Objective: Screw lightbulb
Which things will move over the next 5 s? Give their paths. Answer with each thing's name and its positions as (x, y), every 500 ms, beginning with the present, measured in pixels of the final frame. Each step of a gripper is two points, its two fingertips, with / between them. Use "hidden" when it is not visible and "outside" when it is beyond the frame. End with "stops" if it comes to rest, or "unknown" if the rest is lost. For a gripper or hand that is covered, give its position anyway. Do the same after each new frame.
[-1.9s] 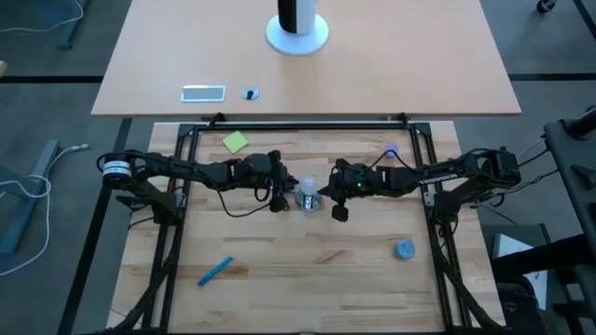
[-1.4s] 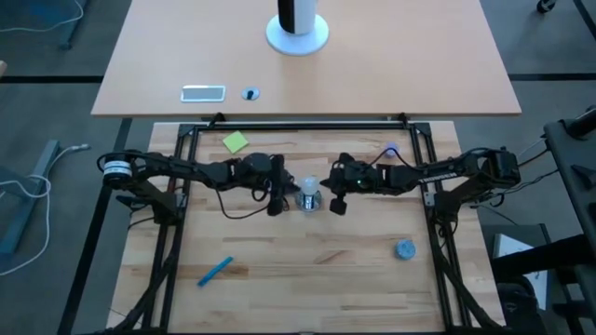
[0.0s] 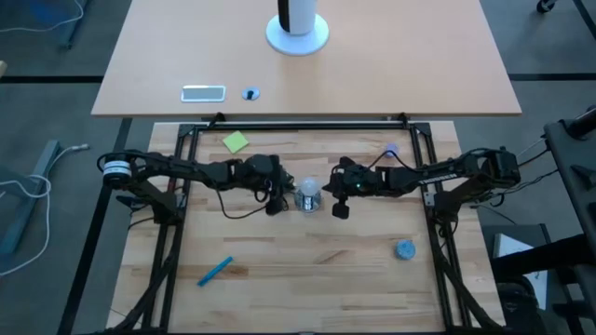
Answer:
bundled black power cord: (277, 191) (277, 191) (277, 191) (282, 186) (287, 182) (287, 180) stops

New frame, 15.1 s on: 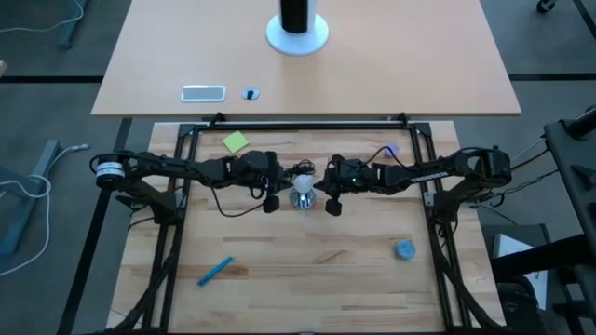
robot's left gripper: (293, 185)/(293, 185) (282, 189)/(282, 189) (264, 190)/(264, 190) (248, 191)/(248, 191) (243, 195)/(243, 195) (244, 183)/(244, 183) (266, 180)/(266, 180) (291, 179)/(291, 179) (294, 180)/(294, 180) (294, 181)/(294, 181) (294, 185)/(294, 185)
robot's right gripper: (313, 186)/(313, 186) (320, 188)/(320, 188) (327, 185)/(327, 185) (339, 184)/(339, 184) (350, 183)/(350, 183) (349, 180)/(349, 180) (324, 185)/(324, 185) (315, 187)/(315, 187) stops

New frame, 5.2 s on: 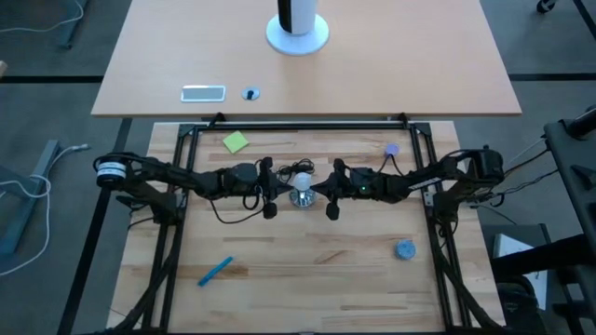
robot's left gripper: (294, 188)/(294, 188) (293, 175)/(293, 175) (296, 180)/(296, 180) (293, 176)/(293, 176) (295, 168)/(295, 168) (298, 168)/(298, 168) (305, 172)/(305, 172) (304, 174)/(304, 174) (304, 175)/(304, 175) (304, 178)/(304, 178) (301, 180)/(301, 180)
robot's right gripper: (311, 187)/(311, 187) (306, 187)/(306, 187) (306, 187)/(306, 187) (311, 186)/(311, 186) (311, 183)/(311, 183) (317, 177)/(317, 177) (315, 179)/(315, 179) (316, 182)/(316, 182) (317, 186)/(317, 186) (319, 183)/(319, 183) (322, 182)/(322, 182)

